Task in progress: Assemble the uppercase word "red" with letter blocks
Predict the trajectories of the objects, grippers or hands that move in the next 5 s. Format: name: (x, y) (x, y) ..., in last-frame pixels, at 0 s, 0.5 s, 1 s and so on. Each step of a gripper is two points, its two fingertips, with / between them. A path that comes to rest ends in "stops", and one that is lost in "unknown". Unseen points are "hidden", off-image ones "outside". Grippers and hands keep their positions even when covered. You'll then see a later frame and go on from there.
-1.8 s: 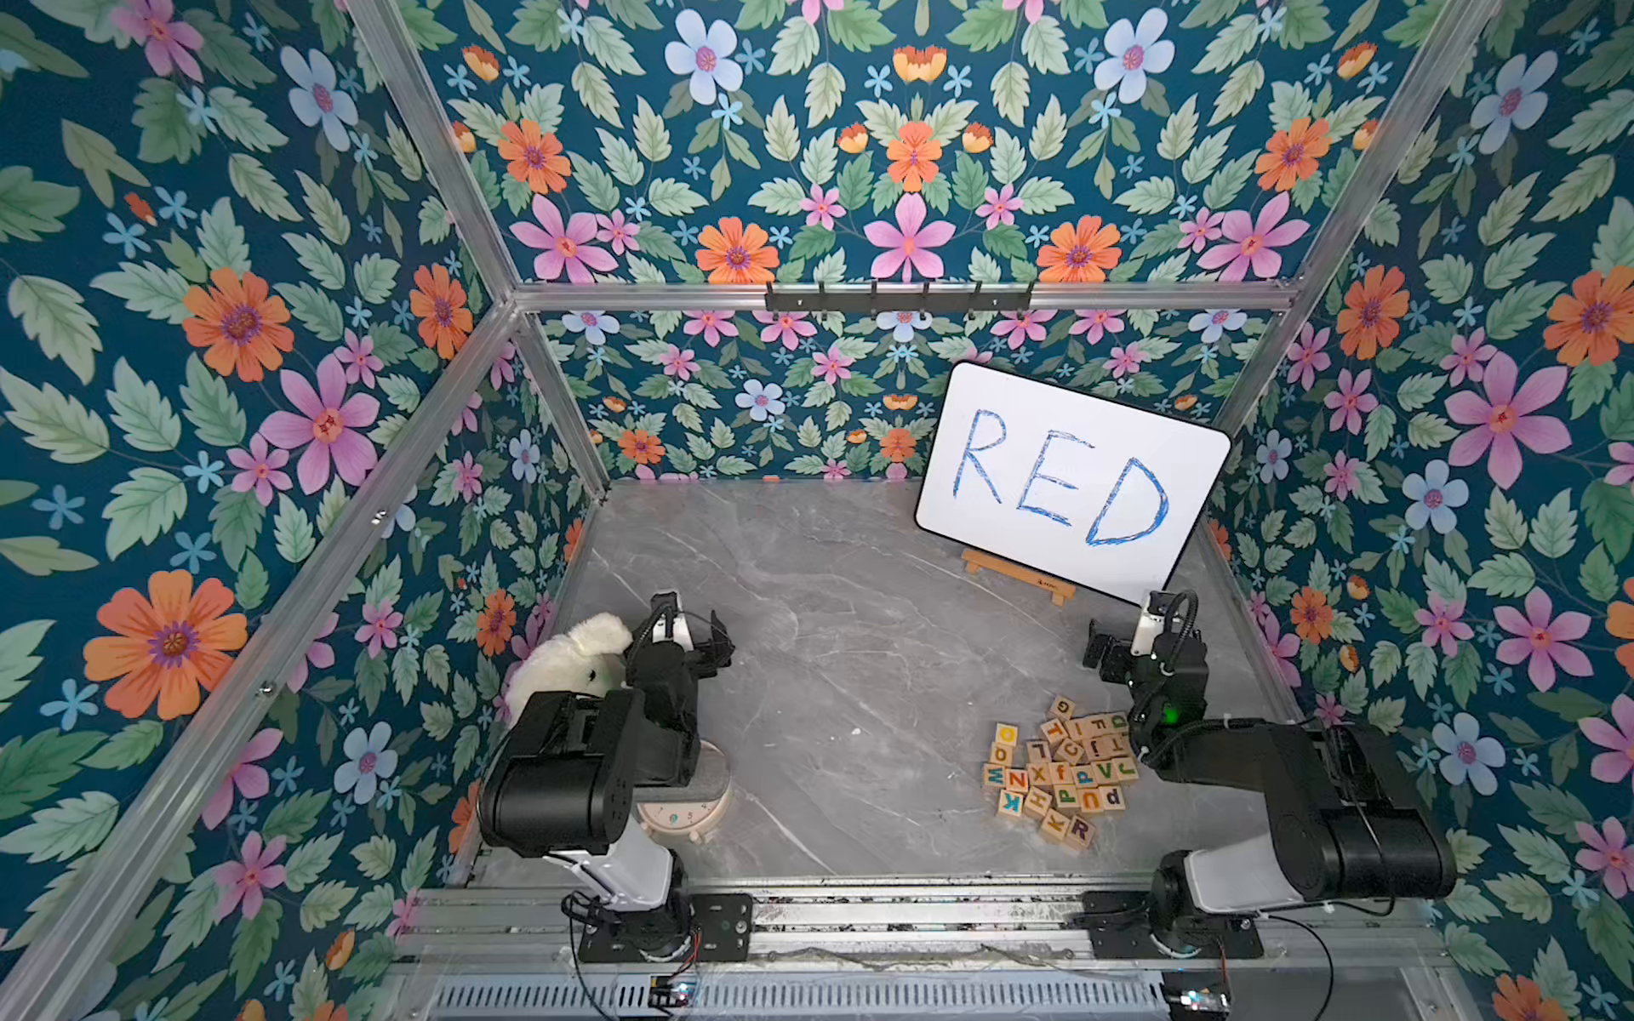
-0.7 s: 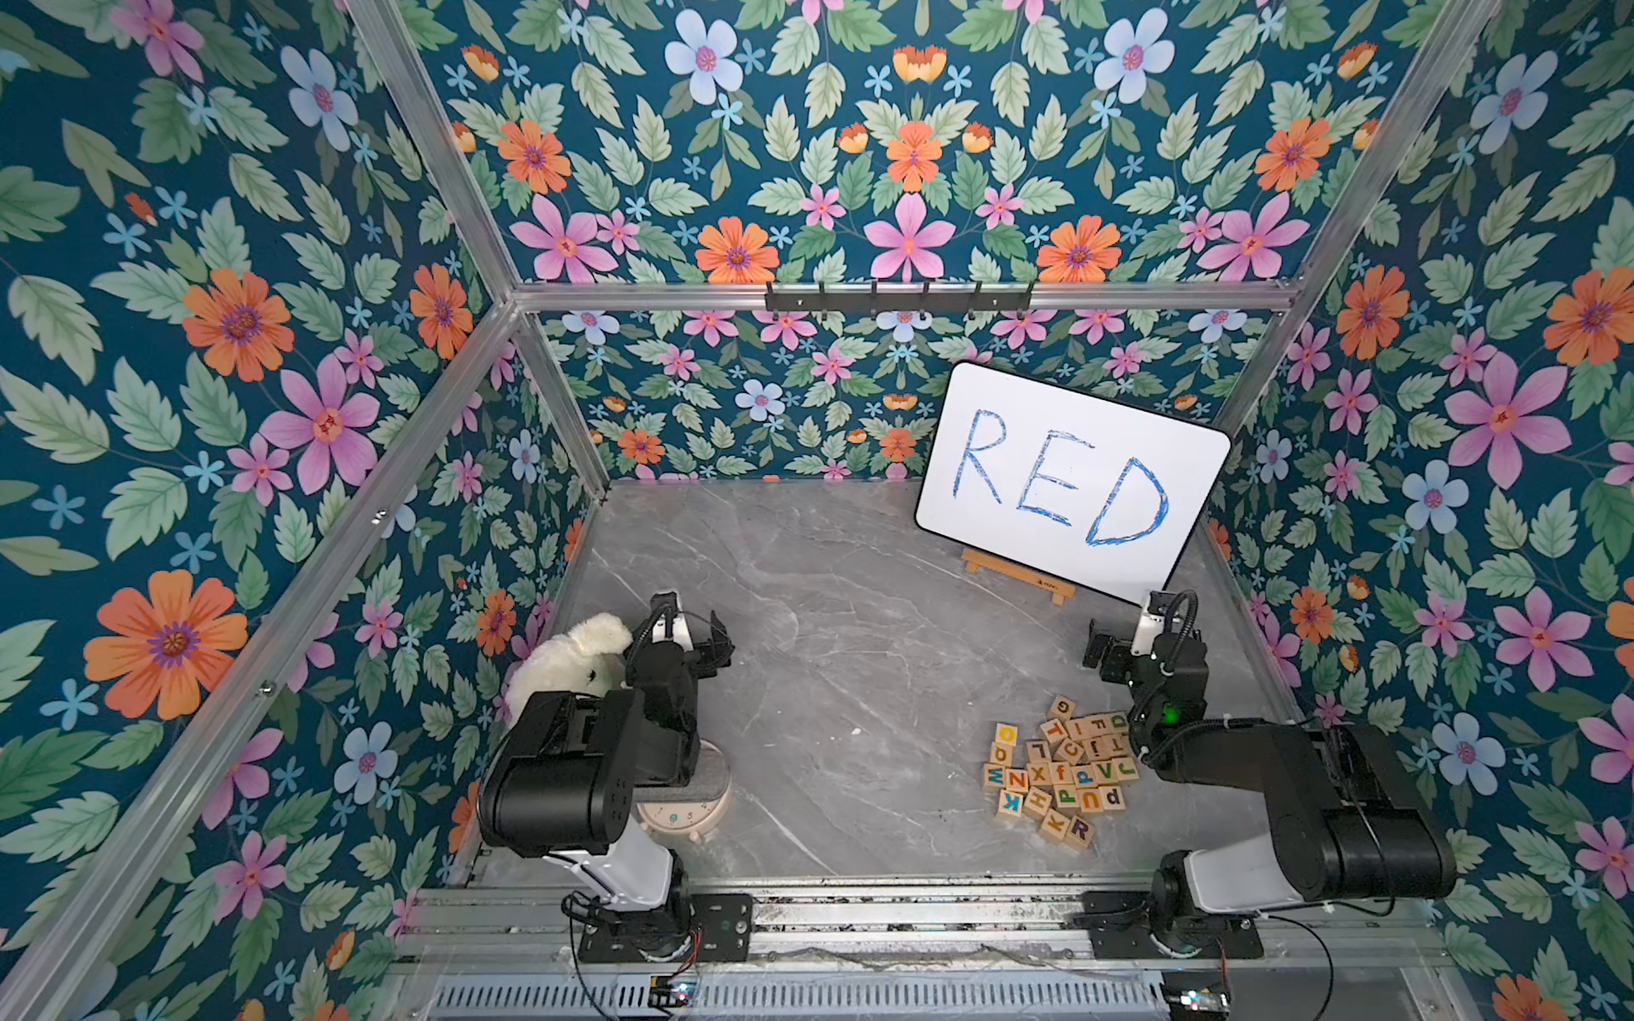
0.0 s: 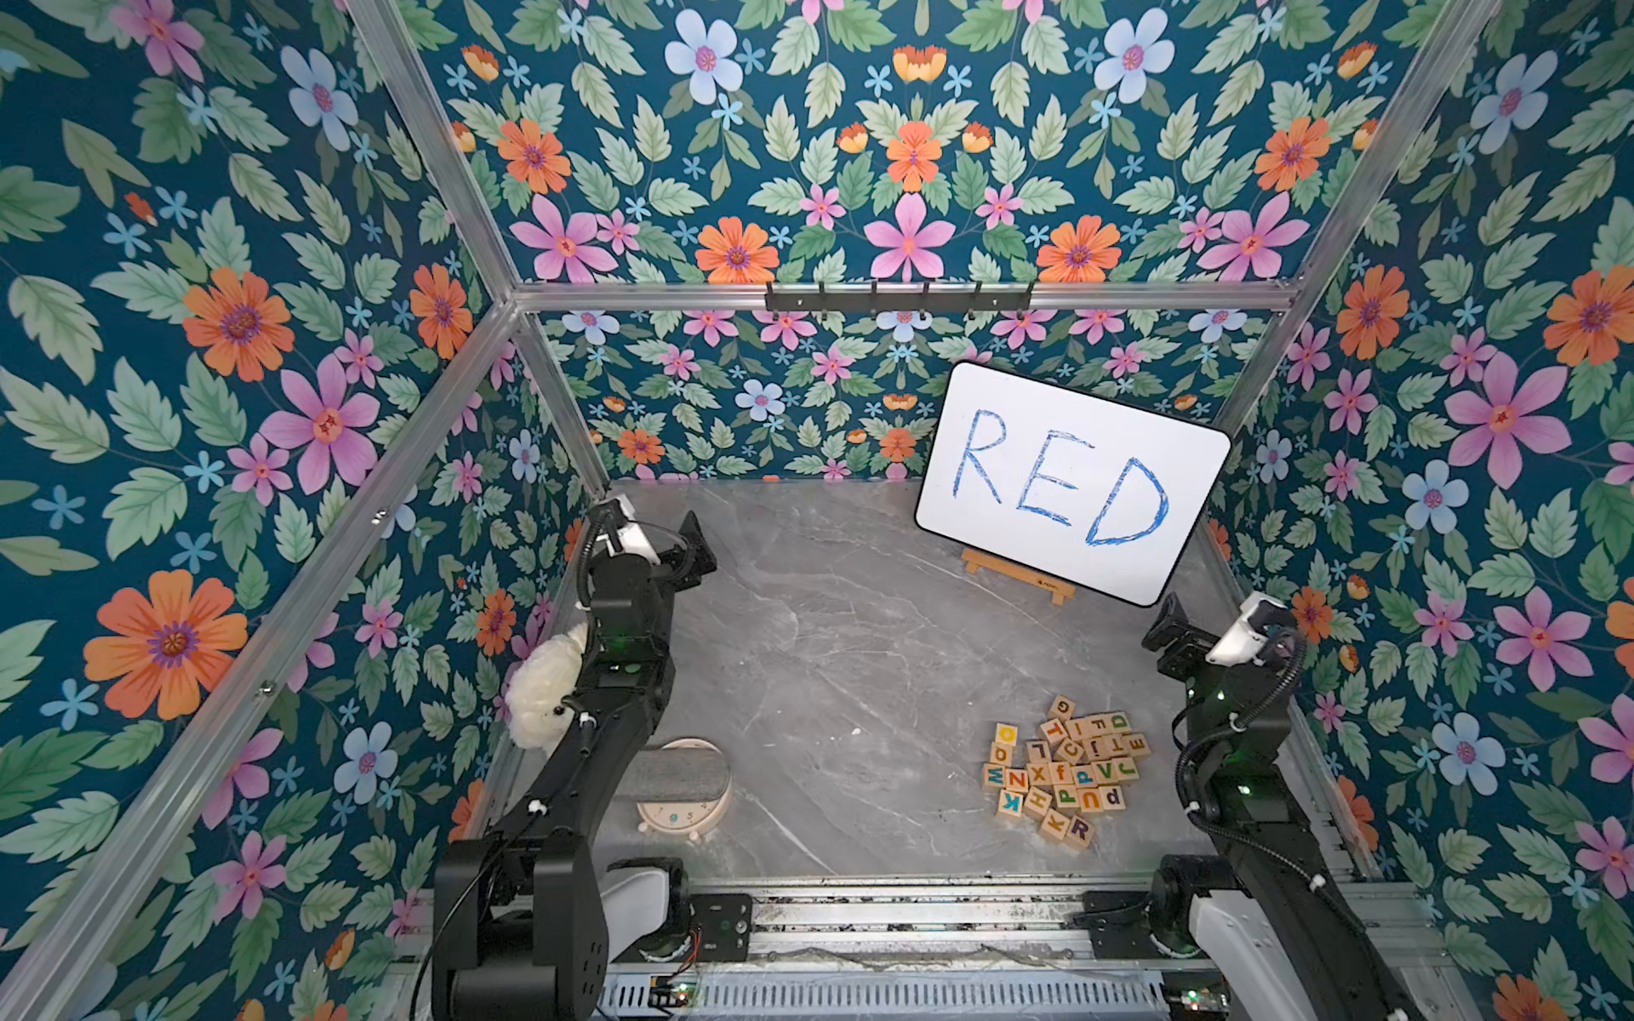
robot's left gripper: (625, 537)/(689, 516) (672, 545)/(728, 526) (687, 535)/(738, 514) (807, 571)/(854, 569) (825, 633)/(870, 631) (837, 650)/(881, 644) (880, 666)/(924, 660) (888, 672)/(934, 666) stops
robot's right gripper: (1171, 596)/(1239, 624) (1171, 601)/(1233, 636) (1159, 601)/(1214, 638) (1123, 608)/(1162, 639) (1047, 605)/(1088, 631) (1060, 663)/(1106, 692) (1095, 763)/(1133, 790) (1082, 796)/(1111, 818) (1066, 808)/(1097, 828) stops

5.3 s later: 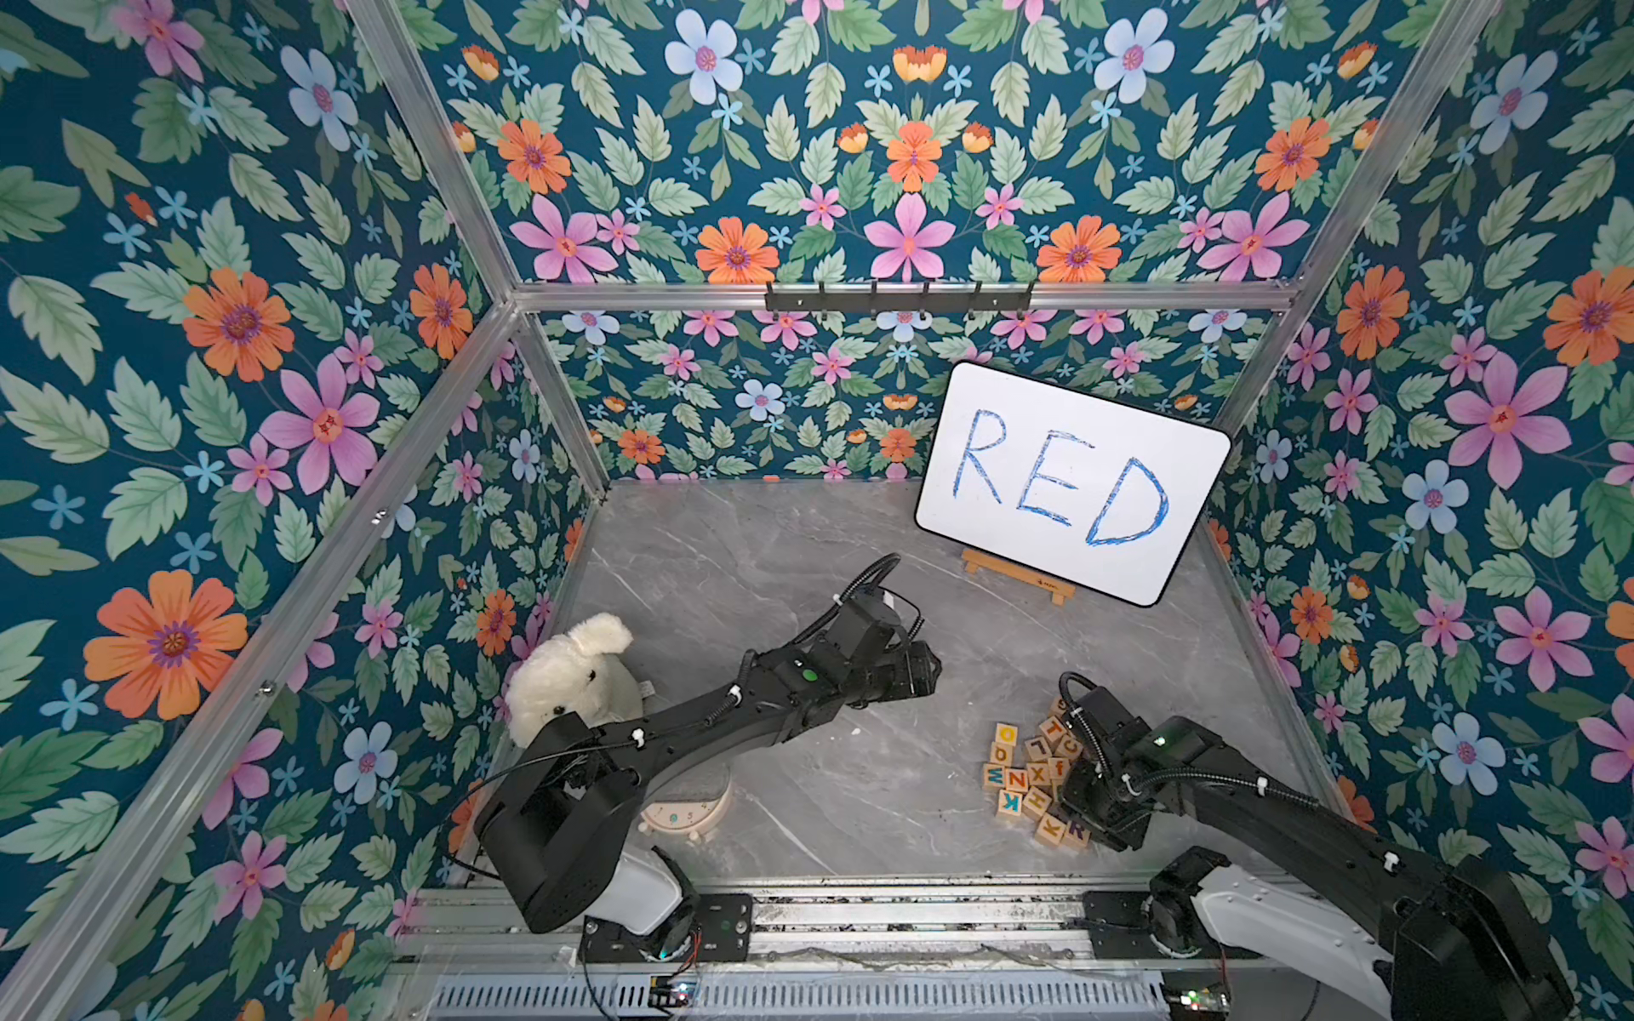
wooden letter R block: (1075, 832) (1072, 832) (1072, 832) (1070, 832) (1065, 827) (1063, 794) (1046, 721) (1006, 640) (967, 619) (951, 617) (942, 622)
robot's left gripper: (892, 674)/(939, 667) (889, 675)/(937, 667) (889, 675)/(936, 668) (889, 675)/(936, 668) (886, 676)/(933, 669) (880, 670)/(928, 664) (856, 661)/(905, 654) (833, 656)/(884, 647) (824, 663)/(875, 652) stops
robot's right gripper: (1060, 817)/(1086, 834) (1059, 816)/(1082, 832) (1057, 815)/(1083, 832) (1055, 821)/(1080, 836) (1052, 819)/(1073, 830) (1051, 785)/(1071, 794) (1038, 711)/(1059, 715) (997, 633)/(1016, 635) (962, 615)/(980, 618) (944, 611)/(960, 613) (933, 618)/(950, 619)

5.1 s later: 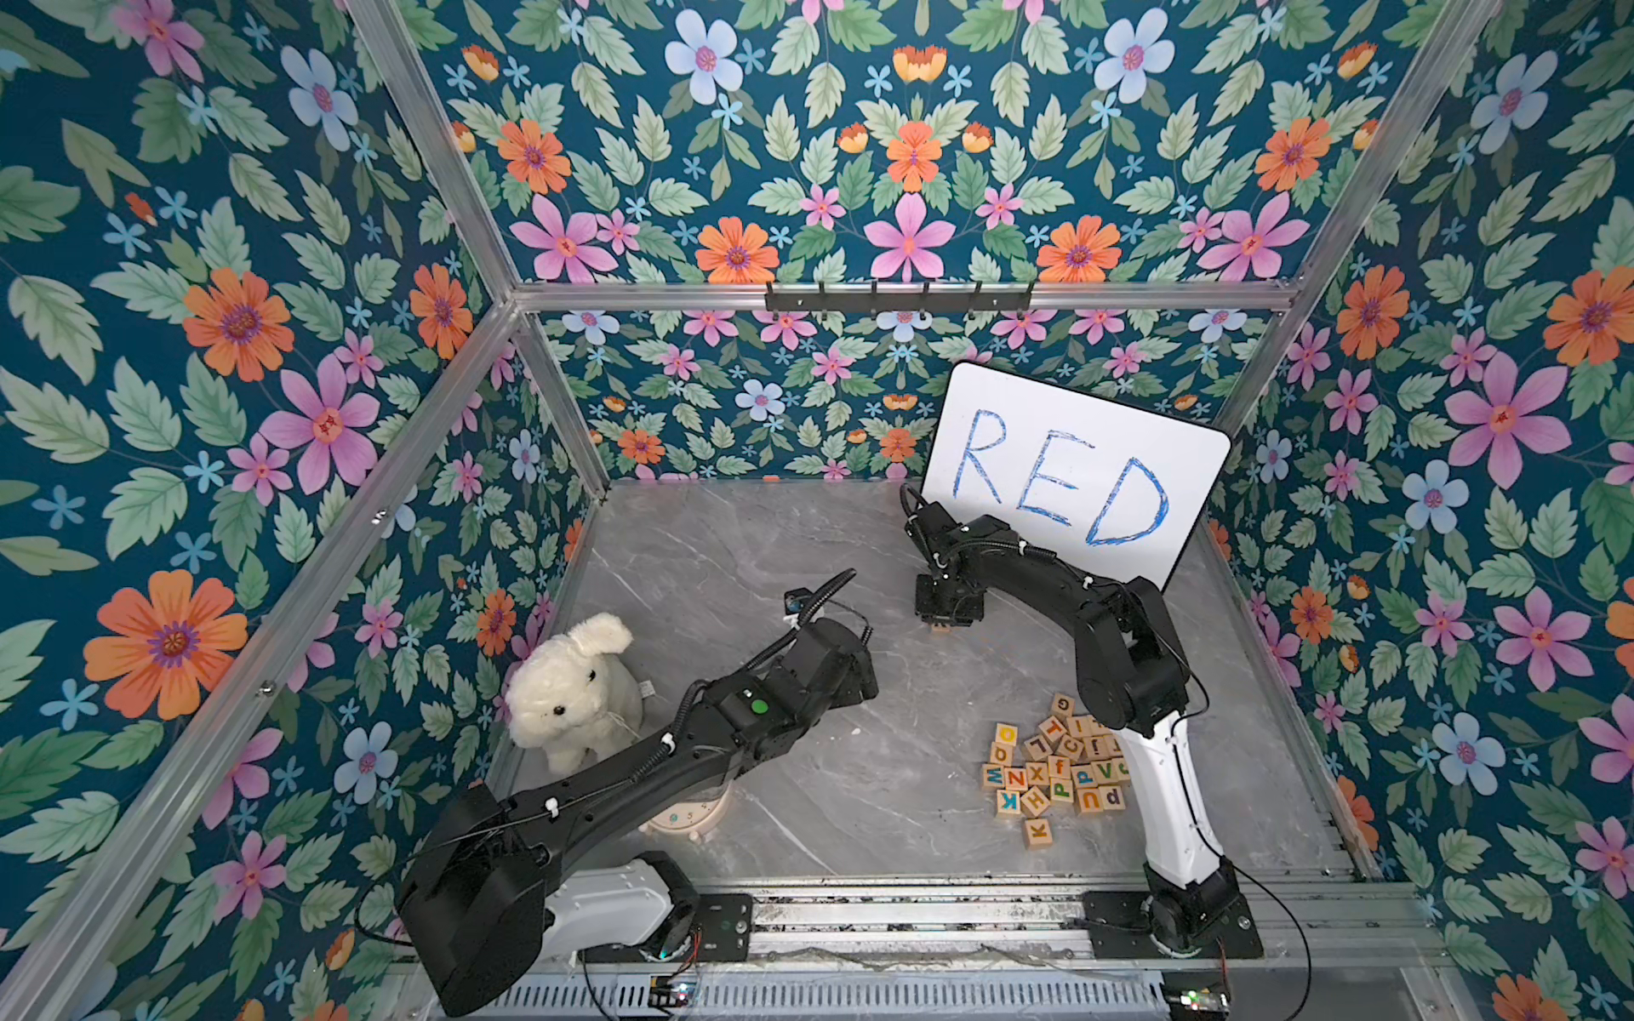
robot's left gripper: (814, 668)/(868, 658) (811, 669)/(866, 660) (811, 665)/(867, 656) (819, 658)/(876, 652) (856, 663)/(909, 661) (874, 673)/(924, 672) (875, 681)/(924, 680) (867, 685)/(916, 684) (859, 685)/(909, 684) stops
robot's right gripper: (933, 618)/(951, 619) (929, 615)/(953, 618) (934, 590)/(959, 593) (981, 594)/(1008, 598) (1045, 658)/(1073, 666) (1078, 706)/(1107, 719) (1098, 726)/(1126, 745) (1133, 738)/(1155, 763) (1141, 727)/(1161, 752) stops

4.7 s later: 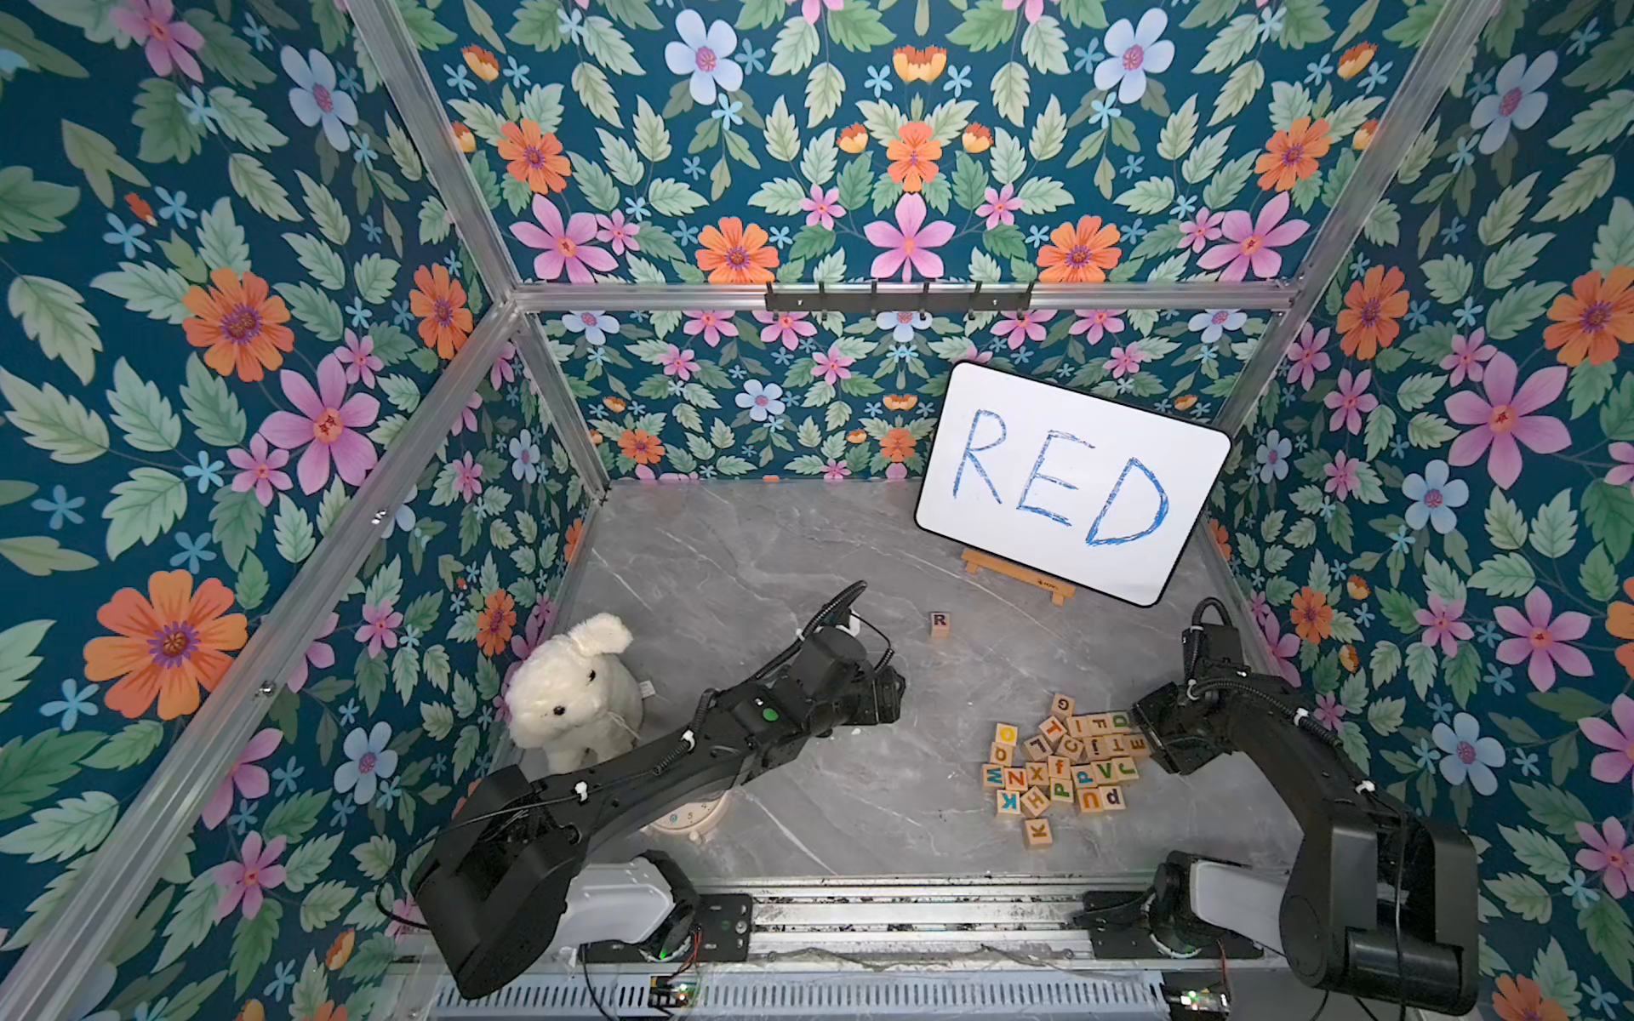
wooden letter E block: (1136, 745) (1139, 753) (1139, 753) (1137, 752) (1131, 750) (1126, 748) (1131, 745) (1140, 731) (1089, 701) (1043, 658) (1013, 624)
robot's left gripper: (852, 686)/(903, 684) (848, 687)/(899, 686) (847, 687)/(898, 685) (848, 686)/(900, 684) (849, 685)/(900, 684) (851, 683)/(902, 682) (852, 683)/(903, 683) (857, 677)/(909, 678) (838, 661)/(893, 663) (819, 651)/(876, 651) (809, 643)/(867, 645)
robot's right gripper: (1133, 726)/(1152, 754) (1139, 739)/(1157, 765) (1144, 735)/(1161, 759) (1132, 730)/(1155, 751) (1118, 737)/(1143, 755) (1113, 747)/(1138, 764) (1124, 753)/(1142, 767) (1139, 719)/(1155, 736) (1102, 691)/(1111, 712) (1042, 649)/(1048, 669) (1018, 619)/(1023, 638)

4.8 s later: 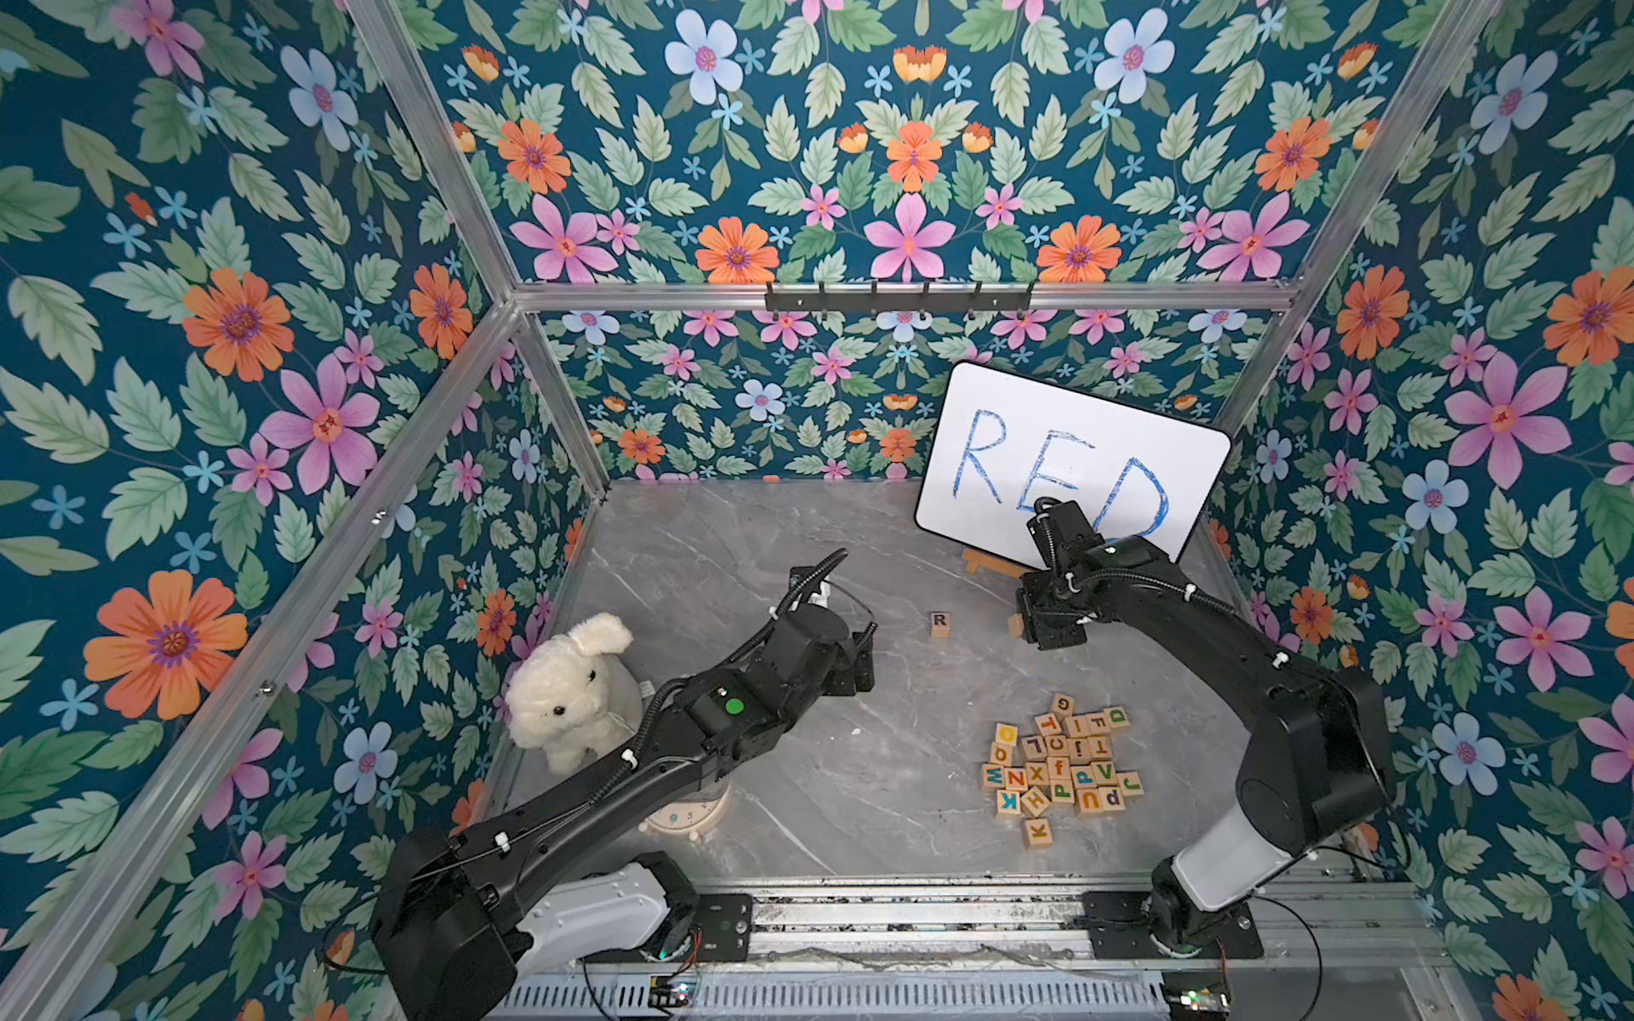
wooden letter E block: (1016, 625) (1006, 620) (991, 628) (981, 626) (973, 624) hidden hidden (965, 623) stops
robot's right gripper: (1024, 616)/(1028, 635) (1013, 613)/(1018, 631) (993, 621)/(997, 638) (986, 618)/(988, 634) (976, 621)/(978, 637) (971, 620)/(973, 636) (969, 618)/(971, 640) (968, 603)/(972, 637) (971, 580)/(977, 620) (1006, 586)/(1021, 613) (1065, 616)/(1096, 636)

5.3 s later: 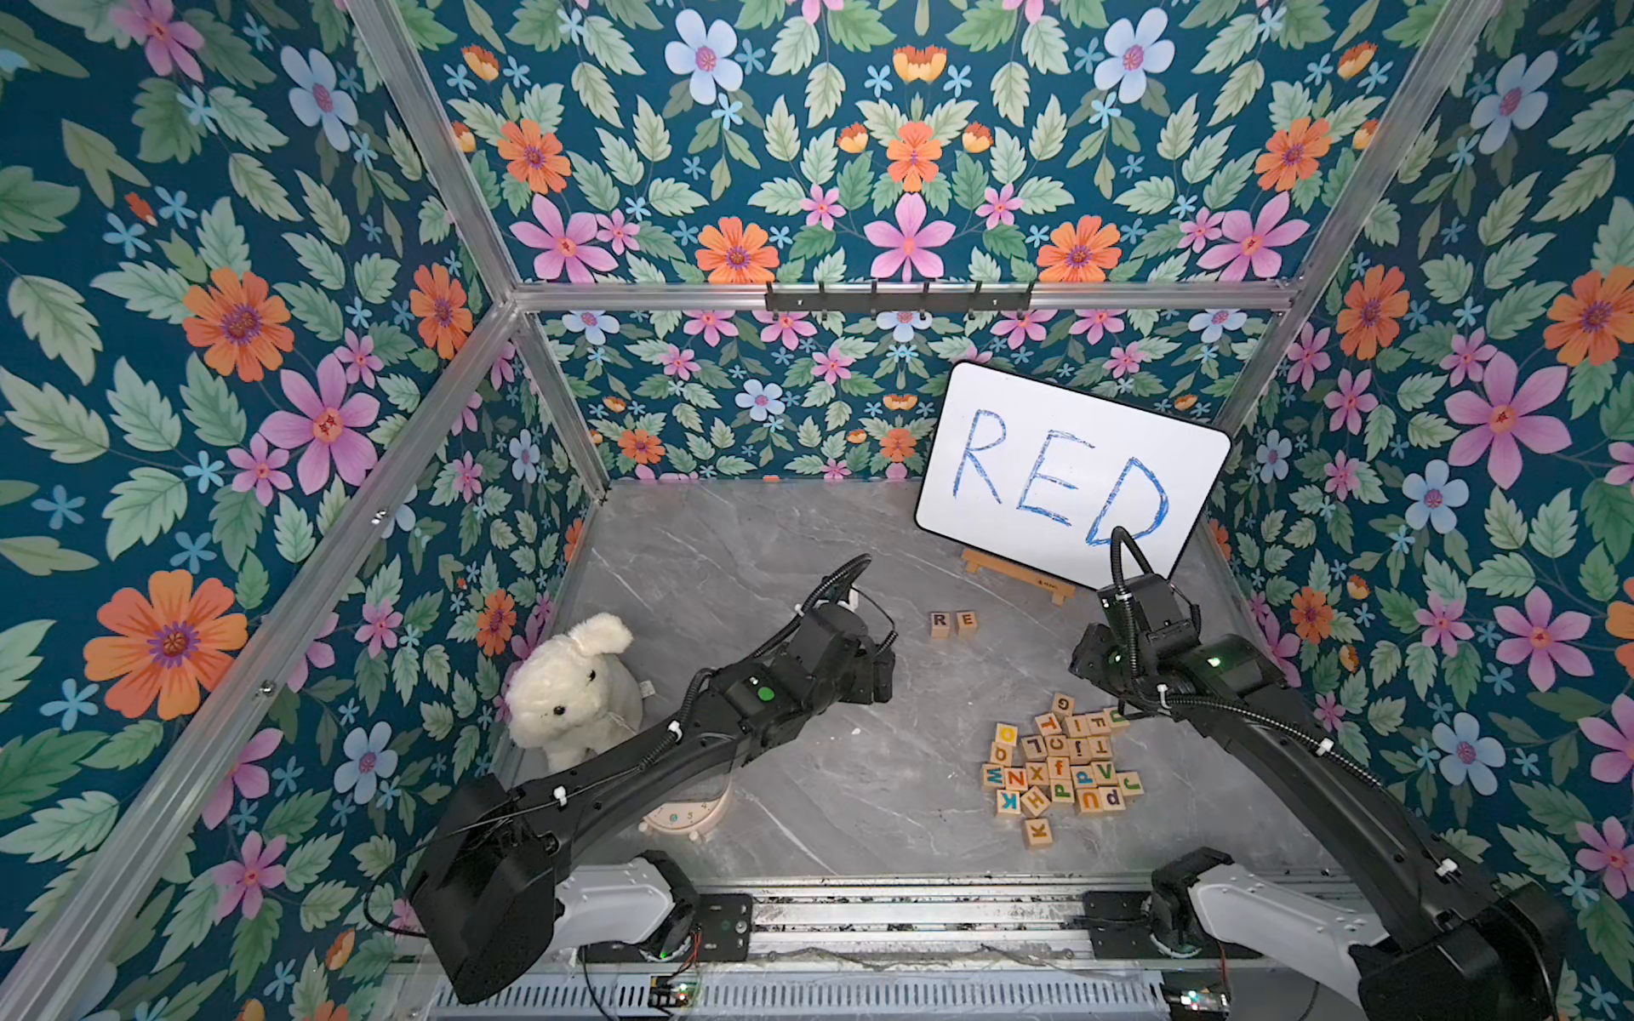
robot's left gripper: (839, 655)/(893, 659) (878, 684)/(921, 687) stops
robot's right gripper: (1075, 652)/(1111, 670) (1051, 690)/(1085, 708) (1041, 691)/(1074, 707) (1071, 713)/(1105, 733) (1111, 696)/(1145, 721) (1095, 672)/(1126, 693) (1101, 702)/(1132, 719) (1096, 709)/(1129, 722) (1092, 712)/(1121, 724) (1106, 716)/(1131, 729) (1116, 717)/(1141, 737)

